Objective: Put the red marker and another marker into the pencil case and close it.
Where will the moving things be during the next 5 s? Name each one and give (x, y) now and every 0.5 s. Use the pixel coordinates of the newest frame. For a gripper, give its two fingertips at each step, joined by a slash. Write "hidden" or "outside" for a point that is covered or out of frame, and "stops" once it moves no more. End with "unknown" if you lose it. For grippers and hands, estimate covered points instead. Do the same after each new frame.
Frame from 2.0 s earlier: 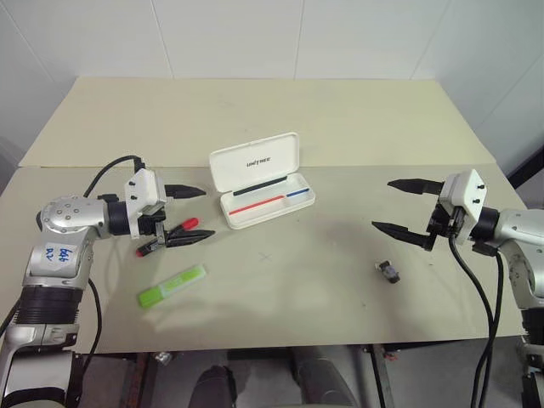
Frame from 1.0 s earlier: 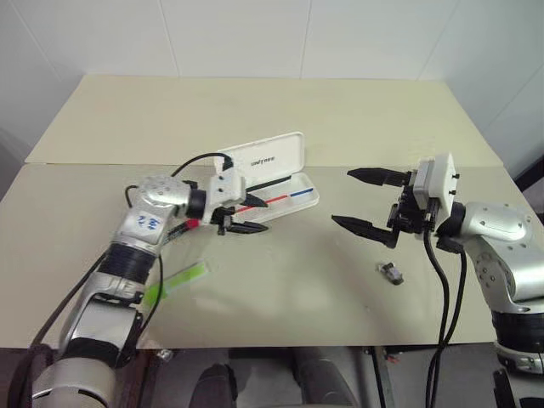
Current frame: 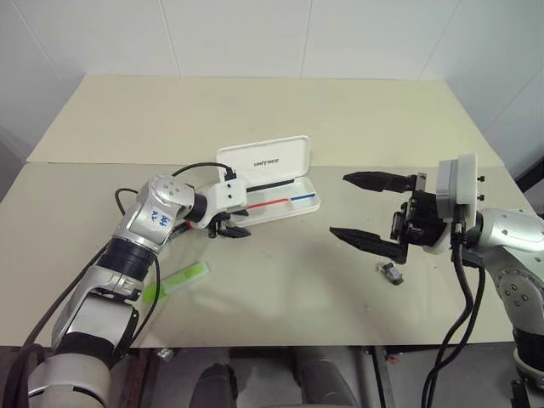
white pencil case: (268, 183) (273, 192) (282, 220) (284, 234) (283, 234) (280, 234) (280, 234) (280, 234) (273, 229) (274, 234) (278, 234)
black marker with red cap: (173, 235) (175, 234) hidden (177, 232) (176, 233) (172, 235) (171, 235) (171, 235) (168, 234) (171, 233) (222, 233)
left gripper: (249, 214)/(252, 234) (250, 227)/(252, 234) (250, 256)/(250, 263) (255, 268)/(255, 278) (253, 253)/(250, 278) (177, 213)/(180, 252) (164, 205)/(169, 239) (173, 216)/(178, 249) (168, 229)/(171, 239) (171, 226)/(173, 238) (222, 228)/(222, 240)
right gripper: (343, 178)/(329, 229) (341, 180)/(329, 231) (347, 186)/(333, 233) (351, 192)/(337, 238) (345, 182)/(332, 231) (324, 164)/(317, 220) (314, 171)/(310, 227) (315, 170)/(309, 226) (319, 165)/(310, 220) (322, 163)/(312, 216) (351, 177)/(338, 226)

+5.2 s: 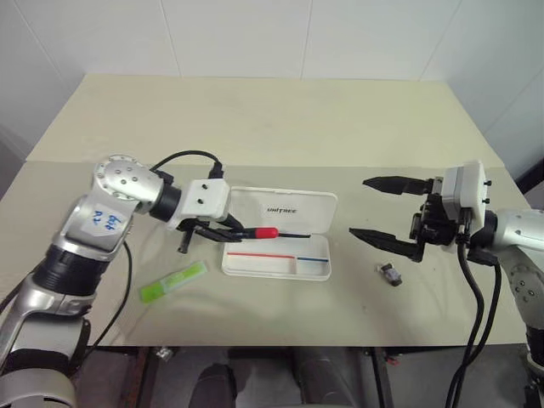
black marker with red cap: (242, 234) (272, 237) (279, 245) (280, 248) (280, 247) (276, 247) (276, 245) (276, 244) (279, 246) stops
green highlighter: (174, 282) (176, 280) (177, 280) (177, 280) (176, 280) (174, 281) (174, 277) (170, 262) (200, 243) (242, 246) (256, 255)
left gripper: (243, 229)/(242, 241) (270, 232)/(269, 244) (286, 230)/(282, 250) (250, 227)/(243, 259) (188, 235)/(182, 275) (170, 261)/(166, 296) (167, 267)/(165, 290) (163, 258)/(164, 274) (189, 234)/(188, 253) (235, 238)/(233, 256) (250, 247)/(248, 264)
right gripper: (362, 182)/(348, 229) (371, 187)/(352, 232) (371, 183)/(350, 228) (348, 183)/(336, 234) (316, 190)/(317, 249) (309, 200)/(312, 259) (313, 196)/(312, 254) (317, 192)/(314, 248) (322, 188)/(317, 242) (350, 197)/(339, 245) (358, 197)/(344, 244)

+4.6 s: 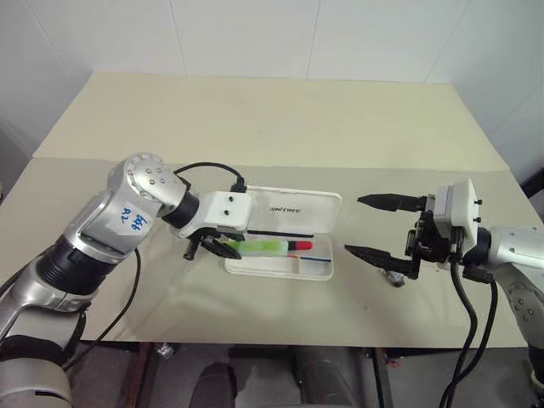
green highlighter: (251, 248) (257, 256) (263, 262) (265, 264) stops
small grey eraser: (394, 276) (394, 276) (394, 276) (394, 276) (394, 276) (394, 276) (392, 272) (380, 256) (368, 240) (330, 257) (320, 260)
left gripper: (245, 240)/(242, 258) (251, 248)/(249, 265) (255, 250)/(254, 269) (268, 236)/(262, 268) (273, 229)/(261, 270) (271, 227)/(258, 271) (273, 221)/(261, 267) (265, 219)/(255, 265) (258, 217)/(249, 263) (250, 217)/(243, 262) (250, 216)/(243, 261)
right gripper: (357, 199)/(344, 247) (359, 196)/(344, 243) (361, 196)/(343, 241) (367, 197)/(348, 240) (390, 231)/(370, 266) (410, 263)/(386, 289) (407, 260)/(382, 279) (388, 247)/(374, 262) (370, 235)/(365, 246) (333, 250)/(329, 262) (323, 253)/(319, 265)

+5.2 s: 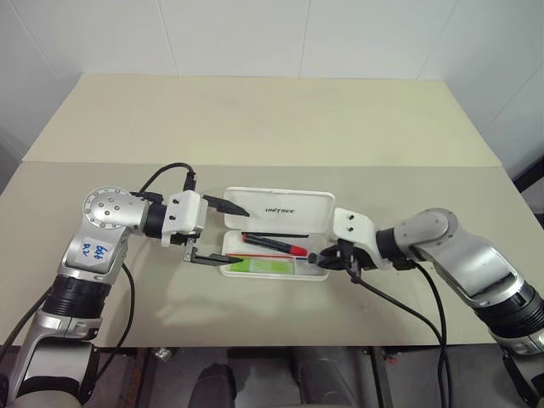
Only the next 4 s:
white pencil case: (277, 234) (279, 234) (279, 234) (281, 234) (285, 234) (284, 240) (282, 248) (281, 255) (283, 255)
small grey eraser: (318, 259) (309, 267) (310, 268) (311, 269) (314, 269) hidden hidden hidden hidden
left gripper: (250, 215)/(244, 260) (250, 215)/(244, 259) (251, 214)/(244, 259) (232, 212)/(230, 238) (236, 174)/(236, 178) (243, 184)/(242, 187) (256, 222)/(254, 226) (266, 258)/(264, 262) (207, 212)/(215, 244)
right gripper: (320, 252)/(316, 264) (308, 257)/(305, 275) (310, 234)/(309, 273) (342, 201)/(340, 254) (356, 190)/(350, 239) (355, 191)/(345, 238) (352, 192)/(341, 238) (348, 196)/(336, 240) (368, 193)/(356, 236)

